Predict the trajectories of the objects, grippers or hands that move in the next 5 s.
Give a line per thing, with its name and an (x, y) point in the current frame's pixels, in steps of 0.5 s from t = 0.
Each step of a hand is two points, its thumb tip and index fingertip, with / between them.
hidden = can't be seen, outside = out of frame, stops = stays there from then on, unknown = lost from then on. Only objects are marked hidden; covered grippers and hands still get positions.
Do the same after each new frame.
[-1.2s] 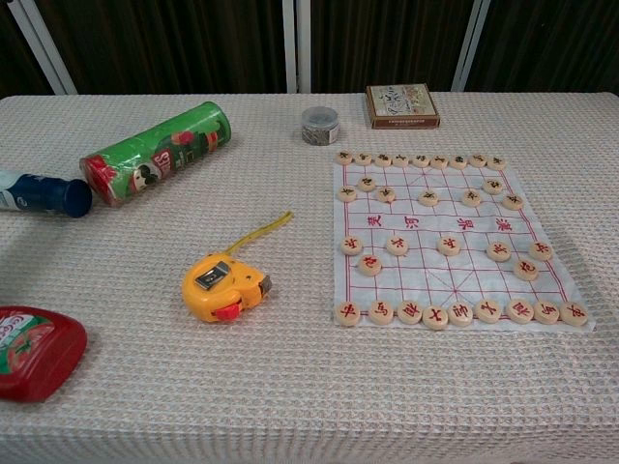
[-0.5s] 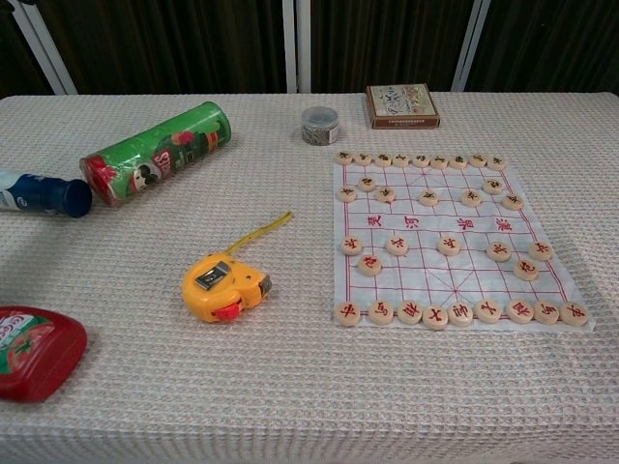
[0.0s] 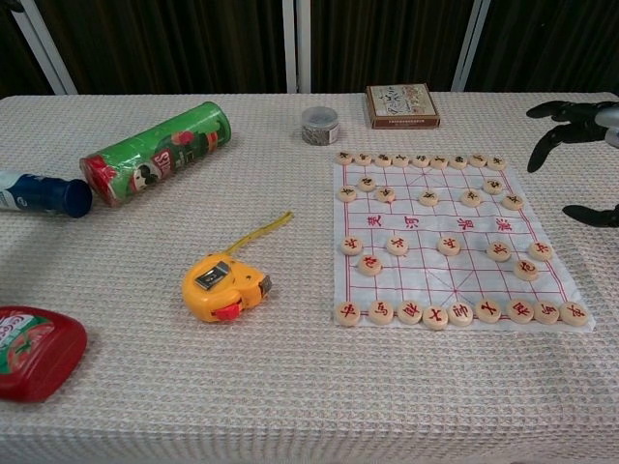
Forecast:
round wooden xiangqi piece with red character: (449, 246) (449, 246) (449, 246) (449, 246) (449, 246) (449, 247) (446, 236) (443, 232) stops
right robot hand: (564, 210)/(530, 170) (495, 247)/(471, 214) (469, 252)/(452, 225) (459, 255)/(446, 232) (454, 256)/(442, 235) (451, 257)/(443, 238) (448, 245)/(441, 226) (446, 239)/(433, 212) outside outside outside

